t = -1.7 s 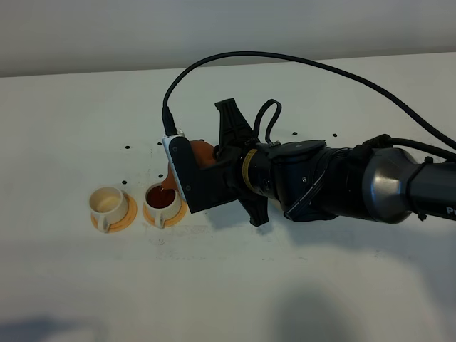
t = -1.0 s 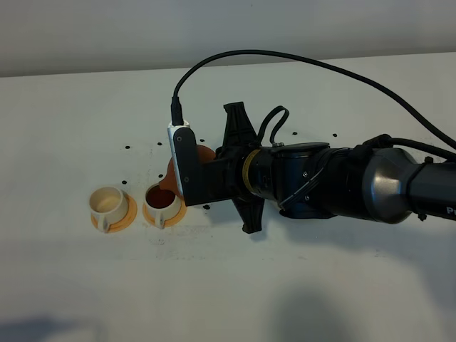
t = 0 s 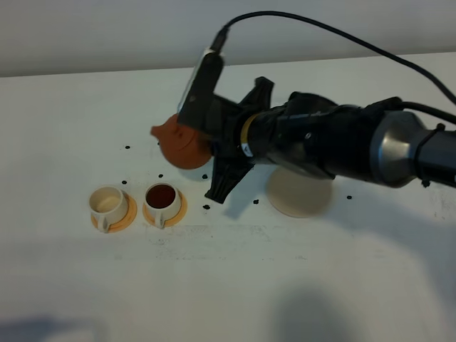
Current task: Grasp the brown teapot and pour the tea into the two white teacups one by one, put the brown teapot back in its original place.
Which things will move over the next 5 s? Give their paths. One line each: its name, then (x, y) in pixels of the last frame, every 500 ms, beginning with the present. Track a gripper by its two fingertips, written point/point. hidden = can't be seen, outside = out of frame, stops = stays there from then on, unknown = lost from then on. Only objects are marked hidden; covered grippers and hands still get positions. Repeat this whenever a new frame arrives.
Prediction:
brown teapot: (185, 141) (188, 137) (192, 133) (195, 129) (204, 145) (207, 154) (208, 161) (205, 152) (187, 138) (150, 142) (133, 148)
black robot gripper: (212, 144)/(207, 151) (215, 142)/(210, 149) (217, 141)/(212, 148) (220, 139)/(214, 146) (228, 155)/(221, 162) (230, 163)/(223, 170) (231, 169)/(225, 176) (228, 161)/(222, 168) (213, 147)/(207, 154) (181, 147)/(176, 155) (165, 149)/(162, 157)

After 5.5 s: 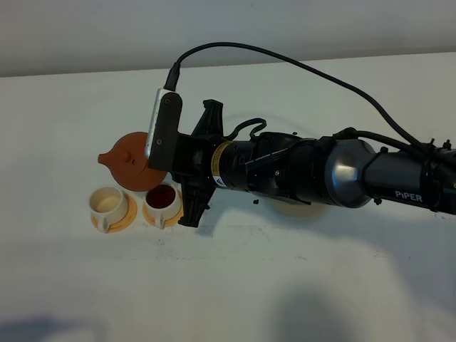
brown teapot: (137, 161) (136, 165) (135, 159) (133, 155) (134, 168) (132, 171) (127, 170) (127, 169) (125, 168) (125, 167) (128, 165)
black robot gripper: (168, 160)/(166, 169) (168, 162)/(167, 170) (166, 156)/(166, 164) (163, 151)/(164, 159) (163, 162)/(164, 170) (161, 163)/(163, 172) (155, 161)/(157, 170) (154, 160)/(156, 168) (152, 158)/(155, 166) stops

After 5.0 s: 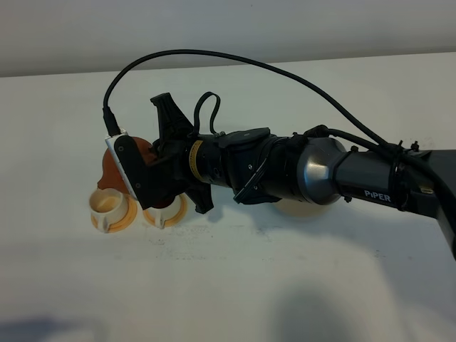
brown teapot: (128, 165) (130, 166) (130, 164) (130, 161) (130, 160) (130, 156) (130, 152) stops
black robot gripper: (153, 156)/(157, 164) (154, 157)/(158, 164) (154, 154)/(158, 161) (153, 151)/(158, 158) (154, 149)/(158, 156) (153, 146)/(157, 153) (152, 142)/(157, 149) stops

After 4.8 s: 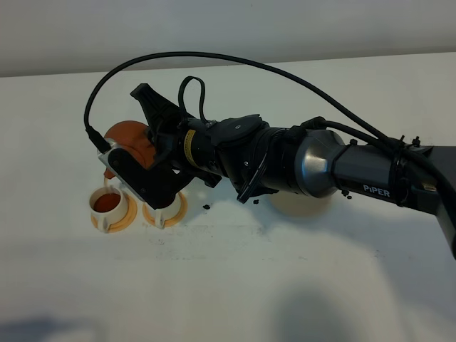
brown teapot: (130, 151) (127, 153) (124, 155) (125, 155) (125, 155) (123, 156) (123, 157) (123, 157) (121, 157) (116, 157) (111, 158)
black robot gripper: (151, 141)/(157, 148) (149, 143)/(154, 149) (146, 145)/(152, 151) (147, 145)/(152, 151) (147, 145)/(153, 150) (145, 146)/(152, 152) (145, 147)/(151, 152) (144, 147)/(151, 152) (143, 147)/(150, 152) (140, 148)/(146, 154) (138, 149)/(142, 156)

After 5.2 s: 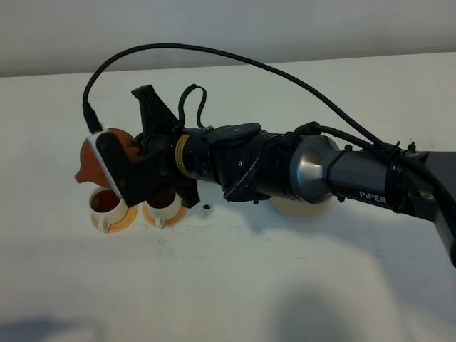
brown teapot: (109, 158) (98, 134) (119, 117) (125, 132) (126, 149) (126, 154) (127, 149) (128, 141) (159, 119) (209, 127) (262, 140)
black robot gripper: (137, 149)/(140, 157) (130, 131)/(130, 139) (149, 121)/(144, 129) (150, 140)/(145, 147) (150, 156)/(145, 163) (150, 161)/(144, 168) (151, 155)/(145, 163) (152, 148)/(146, 155) (183, 126)/(177, 134) (233, 135)/(227, 142) (286, 151)/(278, 156)

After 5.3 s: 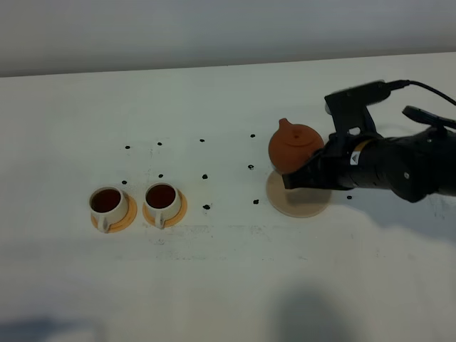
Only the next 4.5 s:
brown teapot: (296, 148) (307, 165) (299, 162) (299, 168) (300, 174) (300, 179) stops
black robot gripper: (319, 160)/(311, 165) (329, 178)/(321, 184) (319, 177)/(311, 182) (319, 184)/(311, 188) (320, 190)/(311, 195) (320, 195)/(311, 200) (318, 197)/(309, 202) (319, 196)/(310, 202) (323, 191)/(312, 202) (326, 186)/(313, 202)

